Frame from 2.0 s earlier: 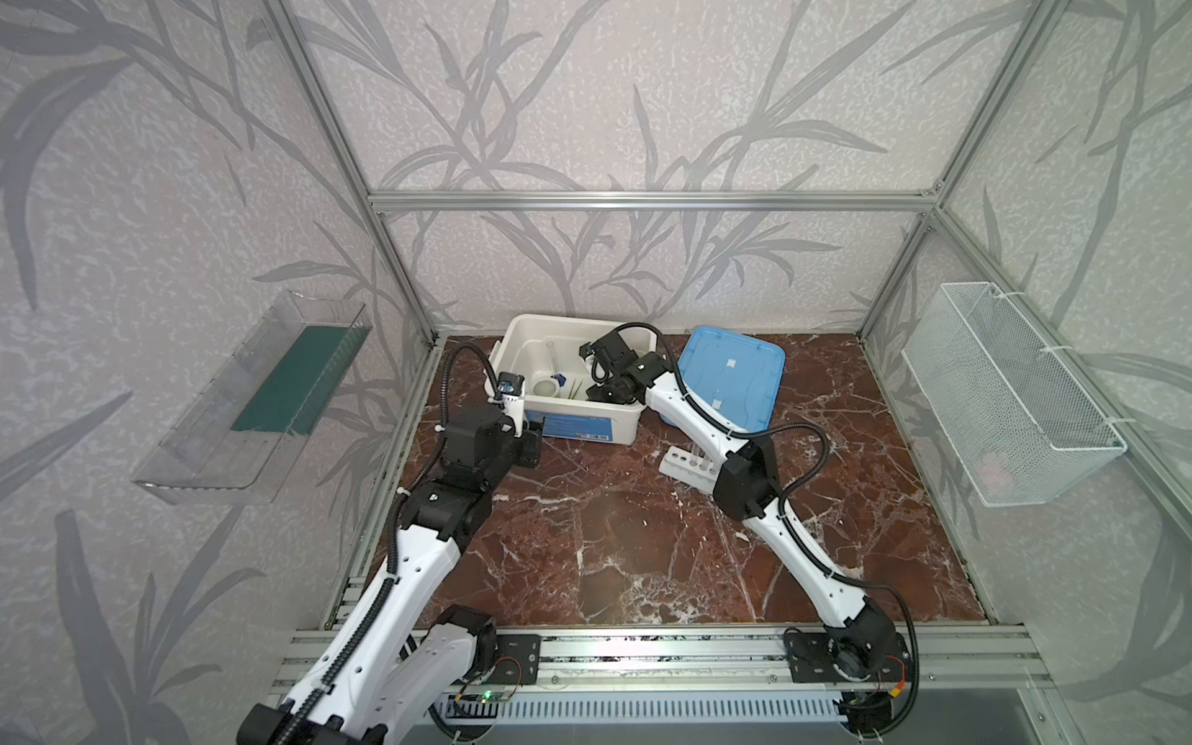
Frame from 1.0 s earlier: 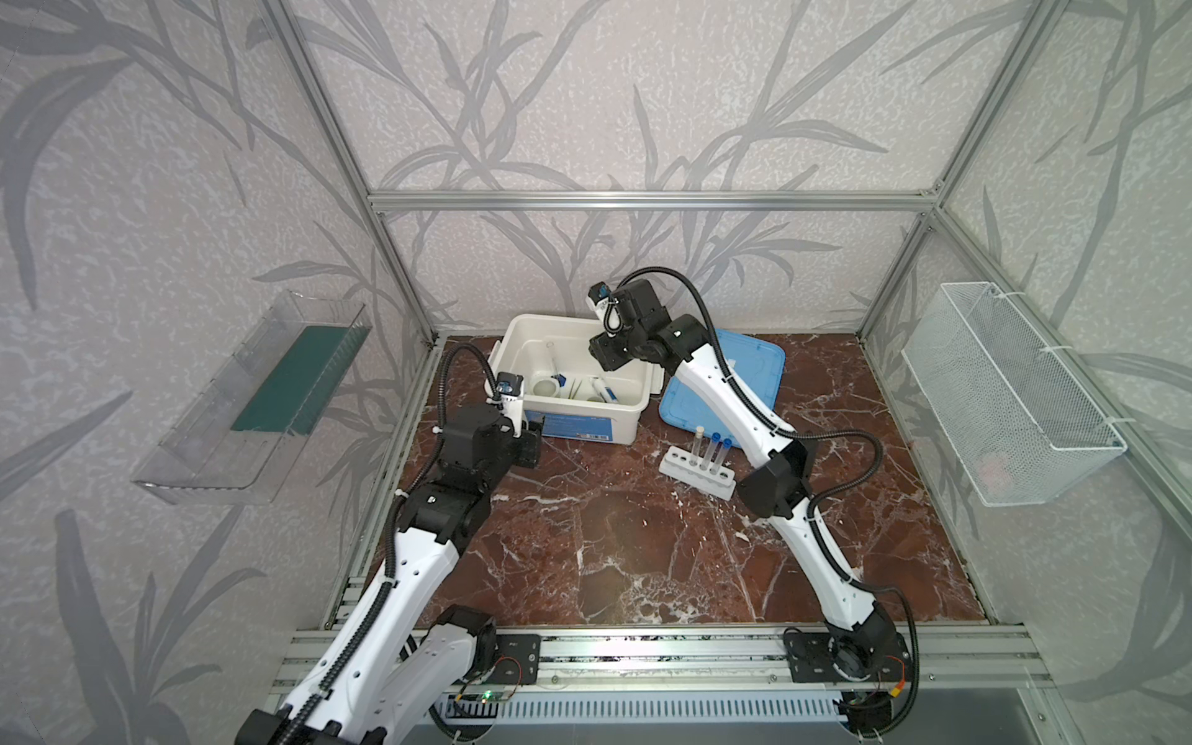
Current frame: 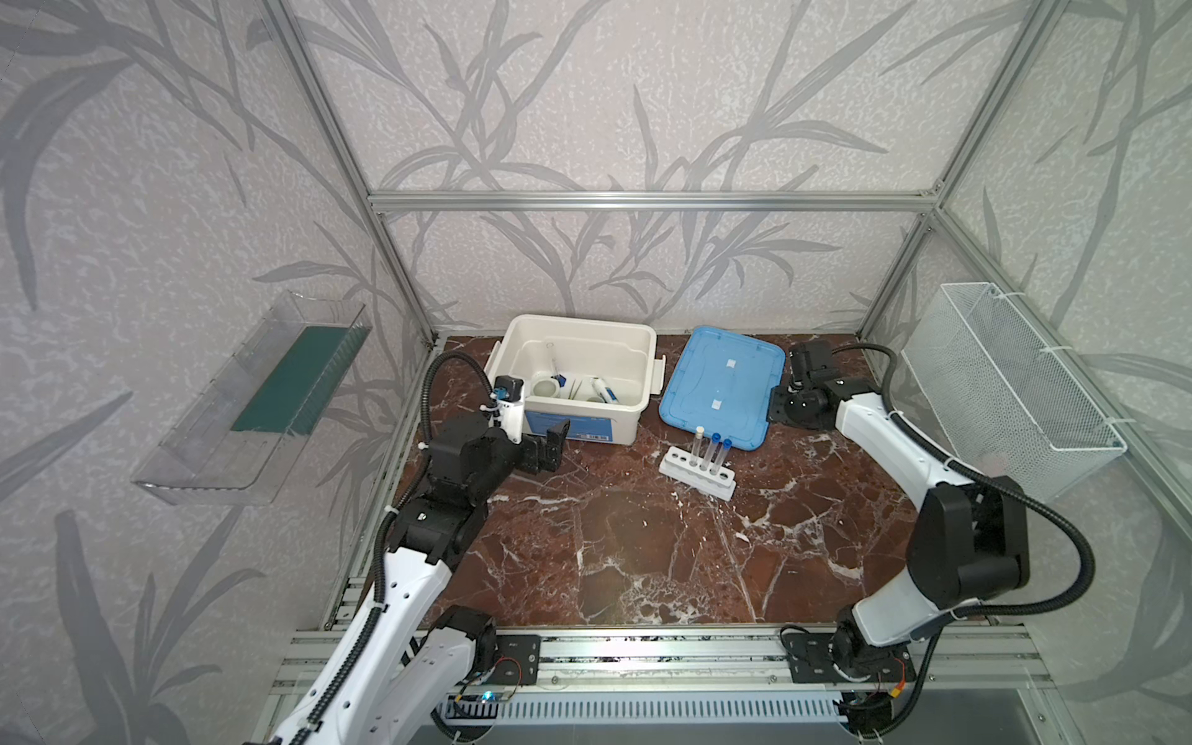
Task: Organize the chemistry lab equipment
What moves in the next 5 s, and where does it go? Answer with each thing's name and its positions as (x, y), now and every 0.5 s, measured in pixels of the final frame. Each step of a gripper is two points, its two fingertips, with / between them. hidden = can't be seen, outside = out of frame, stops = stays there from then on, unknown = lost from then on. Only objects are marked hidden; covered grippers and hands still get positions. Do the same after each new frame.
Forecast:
blue plastic lid: (723, 386) (723, 386) (723, 386) (723, 386) (726, 386) (741, 369) (761, 345) (777, 314) (749, 327) (728, 345) (720, 348)
robot's left gripper: (521, 406)/(568, 422) (508, 408)/(558, 420) (508, 410)/(557, 422) (510, 412)/(558, 424) (513, 409)/(562, 421) (530, 402)/(571, 413) (562, 389)/(600, 402) (599, 356)/(633, 370) (640, 346)/(666, 357) (651, 341)/(673, 352) (658, 337)/(671, 344)
robot's right gripper: (770, 408)/(794, 413) (764, 416)/(781, 421) (765, 408)/(776, 413) (768, 411)/(772, 413) (771, 410)/(772, 411) (792, 389)/(792, 389) (819, 364)/(819, 364) (843, 342)/(843, 342) (822, 356)/(822, 356) (803, 368)/(803, 368) (791, 376)/(791, 376)

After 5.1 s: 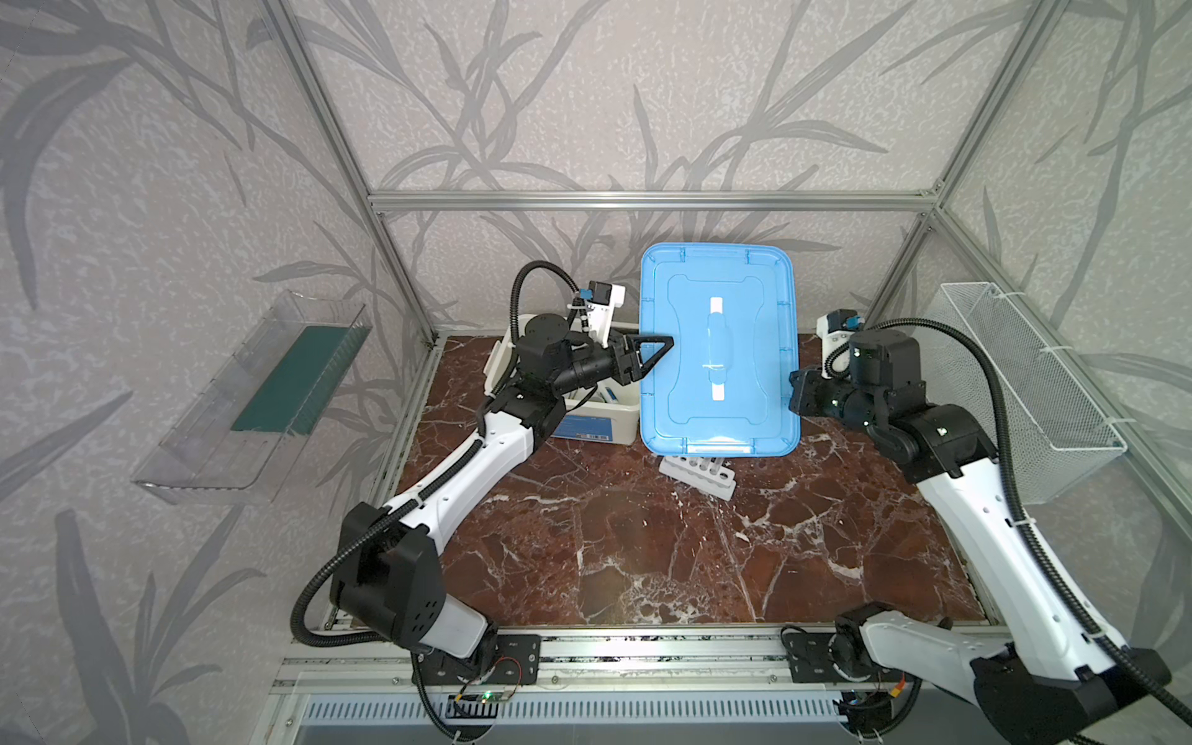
blue plastic lid: (719, 348) (714, 341) (695, 327) (653, 302) (587, 287) (533, 309) (563, 322) (582, 340) (585, 348) stops
robot's left gripper: (658, 336)/(670, 343) (658, 334)/(665, 338) (657, 337)/(660, 338) (639, 329)/(642, 331) (553, 290)/(560, 294) (533, 308)/(536, 312) (571, 327)/(573, 331) (592, 349)/(593, 353) (593, 356)/(594, 360) (593, 363)/(593, 369) (591, 367)/(592, 375)
robot's right gripper: (789, 376)/(789, 376) (776, 373)/(776, 373) (770, 373)/(772, 373) (762, 366)/(788, 365) (750, 358)/(779, 355) (725, 361)/(750, 359) (723, 376)/(746, 376) (729, 380)/(753, 380) (730, 382)/(752, 383) (728, 381)/(750, 383) (705, 382)/(727, 385)

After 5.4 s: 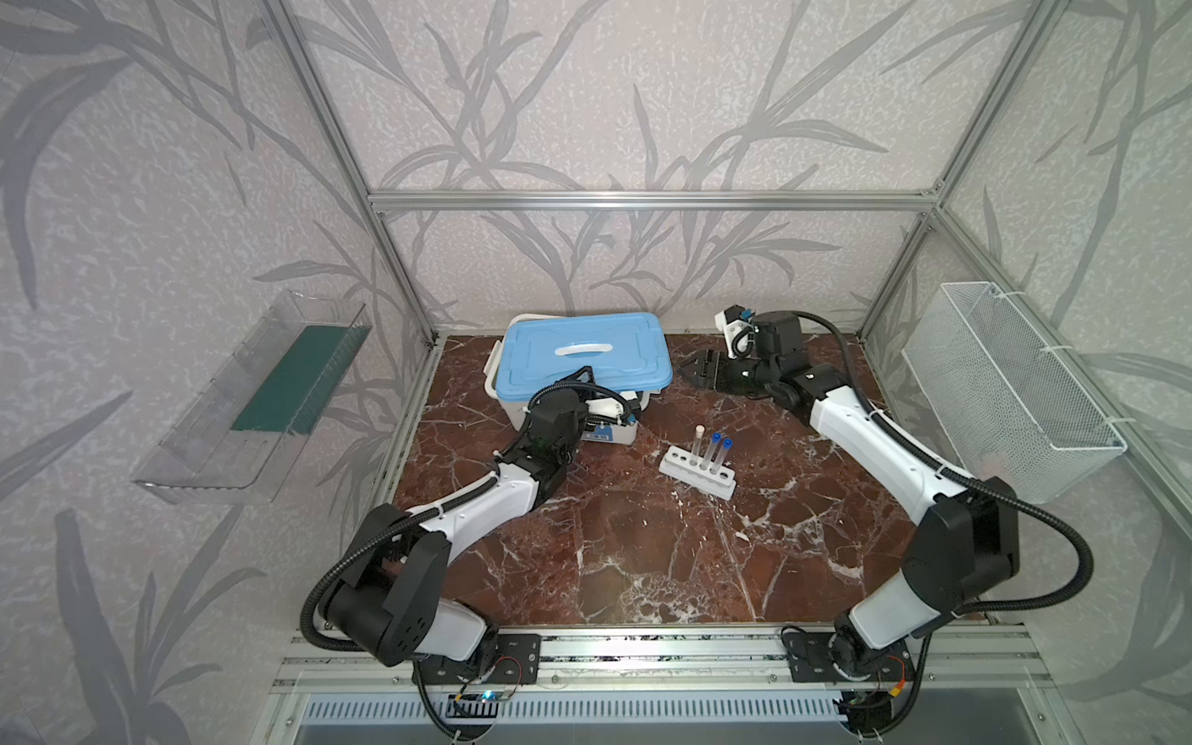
blue plastic lid: (583, 356) (583, 358) (581, 360) (581, 361) (578, 361) (575, 360) (577, 359) (587, 359) (549, 357) (534, 356) (534, 356)
robot's left gripper: (590, 368)/(591, 379) (589, 365)/(591, 390) (588, 361)/(590, 393) (585, 365)/(590, 401) (581, 369)/(589, 409) (568, 375)/(590, 415) (511, 358)/(563, 376) (471, 366)/(526, 363) (470, 370)/(524, 364) (470, 371)/(523, 364) (444, 351)/(493, 337)
robot's right gripper: (679, 368)/(701, 372) (661, 372)/(683, 377) (655, 373)/(670, 378) (656, 373)/(665, 377) (655, 368)/(663, 372) (651, 367)/(658, 372) (650, 372)/(657, 376) (655, 377)/(662, 382) (645, 371)/(652, 376) (643, 367)/(651, 371) (604, 341)/(640, 345)

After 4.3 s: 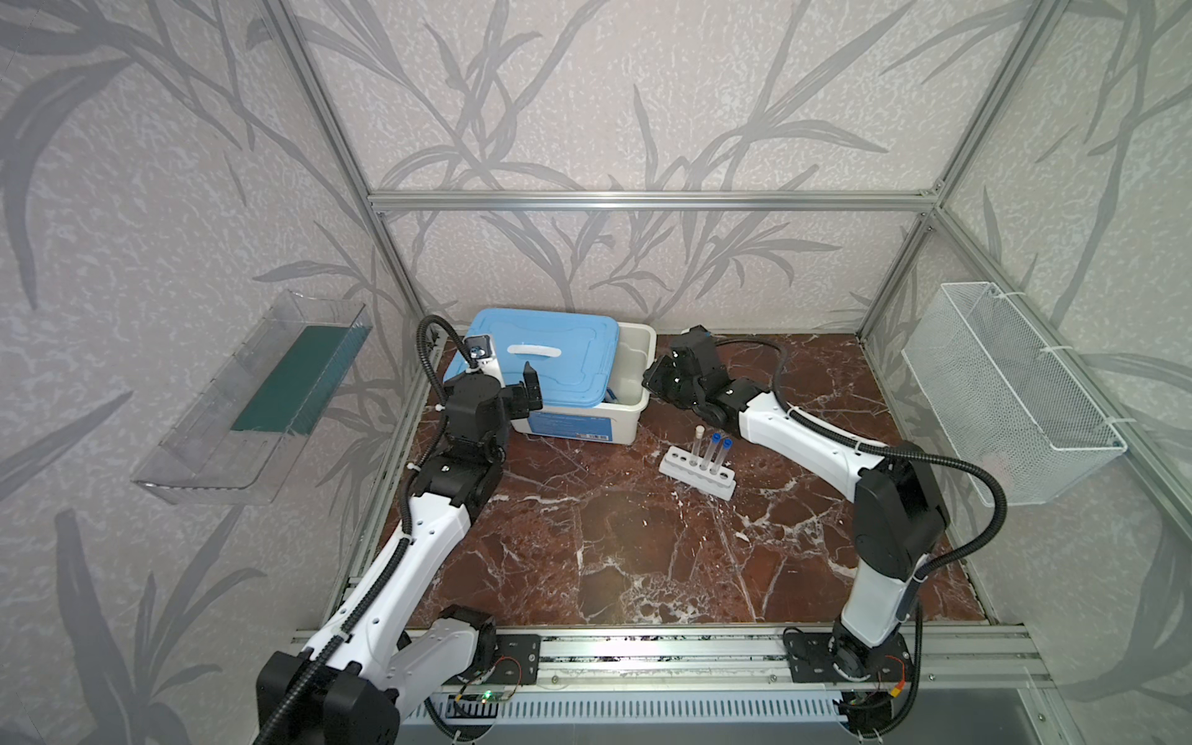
blue plastic lid: (534, 356) (534, 356) (534, 356) (534, 356) (534, 356) (534, 356) (546, 359) (556, 364) (561, 367) stops
robot's left gripper: (472, 370)/(526, 365) (458, 359)/(509, 348) (439, 341)/(485, 327) (447, 333)/(486, 322) (453, 336)/(491, 328) (454, 342)/(492, 335) (477, 341)/(512, 336) (496, 340)/(530, 336) stops
robot's right gripper: (645, 372)/(647, 374) (620, 332)/(651, 342) (601, 361)/(644, 361) (614, 357)/(656, 358) (615, 355)/(655, 358) (617, 354)/(657, 357) (617, 358)/(656, 362) (618, 358)/(656, 362) (622, 363)/(656, 365) (632, 350)/(652, 351) (635, 340)/(651, 341)

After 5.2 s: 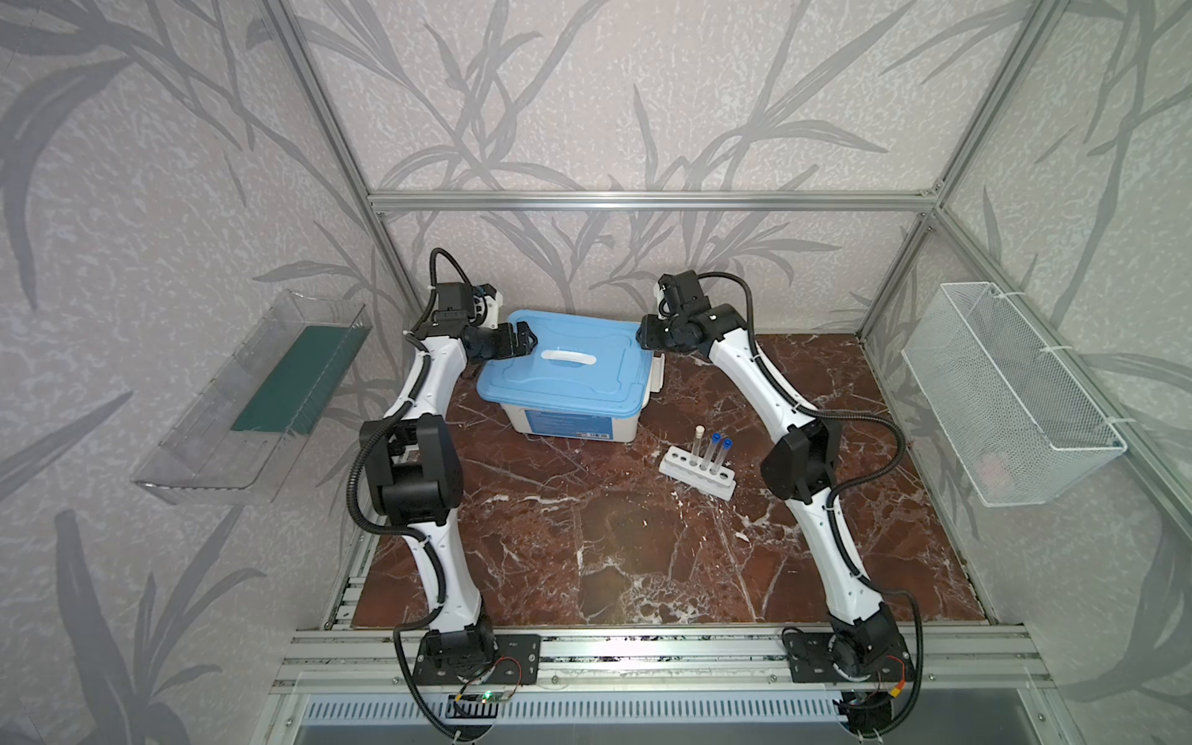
robot's left gripper: (501, 345)/(536, 339) (503, 346)/(538, 339) (505, 347)/(540, 339) (500, 335)/(537, 329) (505, 322)/(545, 320) (544, 338)/(583, 341) (513, 339)/(552, 337) (505, 346)/(543, 341) (512, 341)/(551, 340) (556, 341)/(595, 347) (568, 353)/(606, 360)
robot's right gripper: (635, 336)/(651, 337) (633, 331)/(654, 333) (632, 330)/(657, 333) (628, 326)/(662, 329) (636, 319)/(672, 322) (637, 346)/(666, 349) (635, 353)/(664, 357) (634, 351)/(666, 356) (635, 348)/(670, 352) (640, 359)/(673, 366) (636, 357)/(665, 367)

